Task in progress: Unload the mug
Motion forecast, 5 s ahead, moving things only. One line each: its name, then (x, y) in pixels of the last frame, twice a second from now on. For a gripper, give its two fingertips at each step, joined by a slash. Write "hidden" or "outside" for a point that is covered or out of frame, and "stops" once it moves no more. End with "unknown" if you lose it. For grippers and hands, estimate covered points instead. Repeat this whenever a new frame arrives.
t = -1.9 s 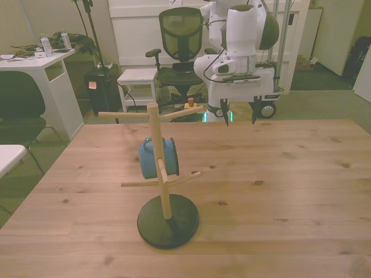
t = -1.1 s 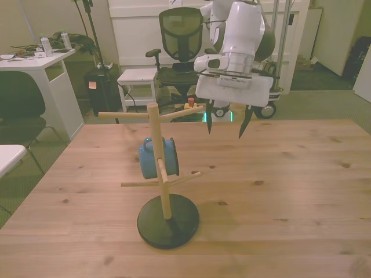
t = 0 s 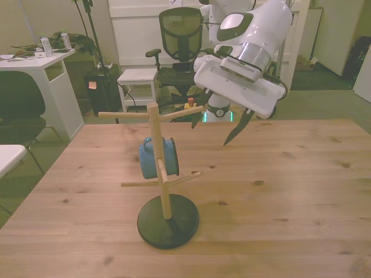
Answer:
blue mug: (159, 158) (159, 158) (159, 158) (159, 158) (159, 158) (159, 158) (159, 158) (161, 155) (164, 152) (166, 148) (168, 144)
gripper: (196, 126)/(226, 142) (175, 133)/(201, 153) (157, 132)/(179, 153) (145, 140)/(166, 161) (140, 142)/(160, 163) (143, 144)/(158, 160) (149, 150)/(154, 156) (152, 150)/(152, 150) (153, 147)/(153, 147) (155, 140)/(155, 141) (158, 134)/(158, 134)

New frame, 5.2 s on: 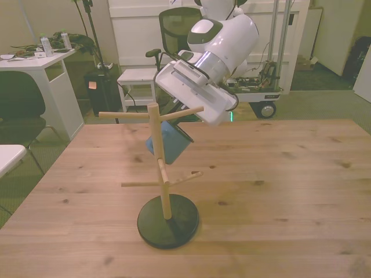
blue mug: (169, 142) (168, 137) (167, 130) (173, 122) (193, 123) (223, 138) (253, 153) (252, 155) stops
gripper: (159, 133)/(159, 133) (157, 128)/(157, 128) (157, 123)/(157, 123) (159, 114)/(159, 114) (200, 122)/(200, 122) (244, 141)/(244, 141) (241, 152)/(241, 152) (239, 157)/(239, 157) (239, 157)/(239, 157) (236, 155)/(242, 156) (236, 133)/(254, 132)

